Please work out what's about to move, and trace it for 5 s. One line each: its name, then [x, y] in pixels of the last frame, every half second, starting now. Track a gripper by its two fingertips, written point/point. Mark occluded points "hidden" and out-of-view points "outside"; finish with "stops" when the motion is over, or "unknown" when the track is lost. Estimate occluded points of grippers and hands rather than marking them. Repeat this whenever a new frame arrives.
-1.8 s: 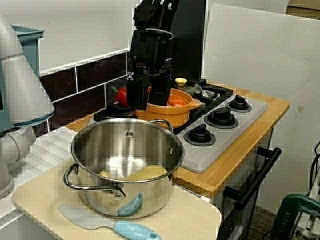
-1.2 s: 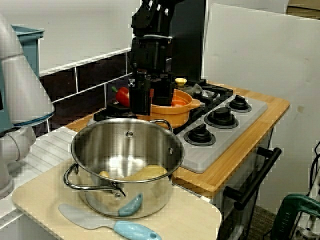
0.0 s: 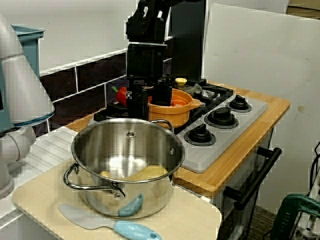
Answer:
orange plastic pot: [164, 108] [166, 109] [167, 109] [169, 101] [169, 93] [166, 86] [154, 72] [143, 60] [142, 61] stops
black robot gripper: [138, 121]/[161, 105] [142, 121]/[158, 107] [146, 121]/[154, 109] [149, 108]/[158, 98] [152, 95]/[160, 88] [150, 85]/[158, 79] [139, 69]/[148, 64] [129, 55]/[138, 51] [131, 57]/[140, 53] [133, 58]/[142, 54] [135, 59]/[143, 56]

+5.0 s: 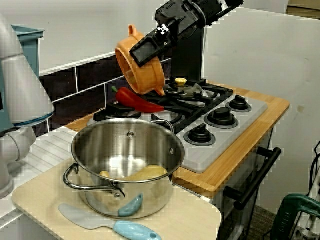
orange plastic pot: [141, 62] [139, 64] [142, 67] [145, 69] [139, 67] [137, 69] [139, 74] [141, 76] [142, 66] [142, 56] [142, 55]
black robot gripper: [135, 59]/[143, 56] [136, 63]/[144, 59] [142, 66]/[149, 61] [146, 69]/[152, 63] [140, 68]/[146, 62] [140, 71]/[145, 65] [142, 77]/[148, 71] [145, 80]/[150, 73] [146, 70]/[151, 64] [148, 60]/[152, 56] [147, 59]/[152, 55]

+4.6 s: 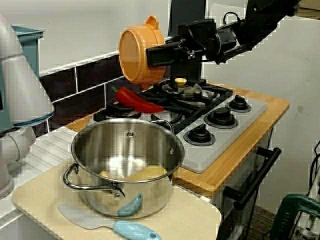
orange plastic pot: [142, 53] [142, 56] [141, 58] [140, 59] [139, 59] [141, 60] [144, 60] [145, 60] [144, 56] [143, 52] [143, 48]
black robot gripper: [148, 58]/[153, 54] [147, 60]/[151, 55] [146, 61]/[150, 57] [144, 63]/[149, 58] [144, 64]/[149, 58] [146, 64]/[151, 58] [147, 63]/[152, 58] [148, 61]/[153, 57] [146, 57]/[151, 53] [146, 53]/[151, 49] [146, 49]/[151, 46]

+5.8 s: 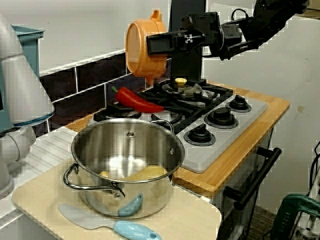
orange plastic pot: [146, 47] [149, 44] [152, 41] [152, 38] [149, 35] [147, 32] [146, 32] [147, 36] [148, 39] [149, 42] [150, 44]
black robot gripper: [149, 46]/[154, 43] [151, 42]/[156, 40] [154, 39]/[159, 37] [154, 36]/[159, 34] [151, 33]/[157, 31] [149, 30]/[154, 28] [148, 30]/[153, 28] [149, 34]/[154, 32] [151, 38]/[156, 36] [152, 41]/[157, 38] [153, 42]/[158, 40]

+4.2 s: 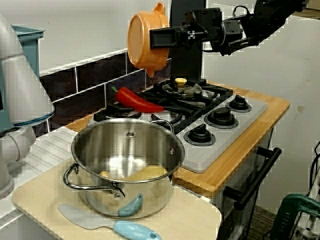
orange plastic pot: [149, 41] [150, 43] [151, 45] [151, 40] [151, 32] [152, 26] [160, 28] [169, 31] [173, 33] [168, 34] [153, 33]
toy salmon sushi: hidden hidden hidden hidden hidden hidden hidden hidden [214, 97] [227, 99] [227, 99]
black robot gripper: [151, 40]/[156, 37] [152, 41]/[157, 39] [153, 43]/[158, 41] [153, 38]/[158, 36] [153, 29]/[158, 28] [154, 23]/[159, 22] [163, 26]/[168, 25] [173, 29]/[177, 28] [177, 32]/[181, 31] [171, 34]/[176, 32] [153, 31]/[159, 29]

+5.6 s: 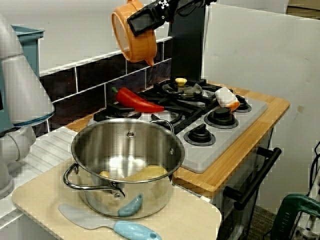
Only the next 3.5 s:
orange plastic pot: [134, 32] [131, 33] [127, 34] [122, 36] [117, 38] [117, 40] [118, 46] [120, 52]
black robot gripper: [131, 28]/[139, 26] [124, 29]/[132, 27] [116, 31]/[125, 28] [107, 34]/[117, 31] [97, 38]/[107, 34] [94, 41]/[105, 36] [94, 47]/[106, 41] [95, 53]/[107, 47]

